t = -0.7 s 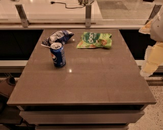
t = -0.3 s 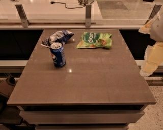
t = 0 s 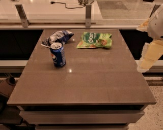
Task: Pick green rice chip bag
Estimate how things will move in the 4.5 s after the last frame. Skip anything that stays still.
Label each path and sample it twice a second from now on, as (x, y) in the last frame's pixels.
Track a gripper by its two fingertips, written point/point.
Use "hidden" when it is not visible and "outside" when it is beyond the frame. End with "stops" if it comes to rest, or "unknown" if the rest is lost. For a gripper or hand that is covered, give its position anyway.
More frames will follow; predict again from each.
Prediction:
green rice chip bag: (95, 40) (95, 40) (95, 40) (95, 40) (95, 40) (95, 40) (95, 40) (93, 40) (86, 40) (81, 39)
robot gripper: (141, 70)/(137, 29) (135, 64)/(135, 27) (129, 58)/(131, 24) (124, 52)/(127, 20) (118, 49)/(123, 20) (113, 48)/(119, 21) (106, 49)/(112, 26) (98, 50)/(104, 31) (92, 50)/(97, 31) (86, 49)/(91, 31)

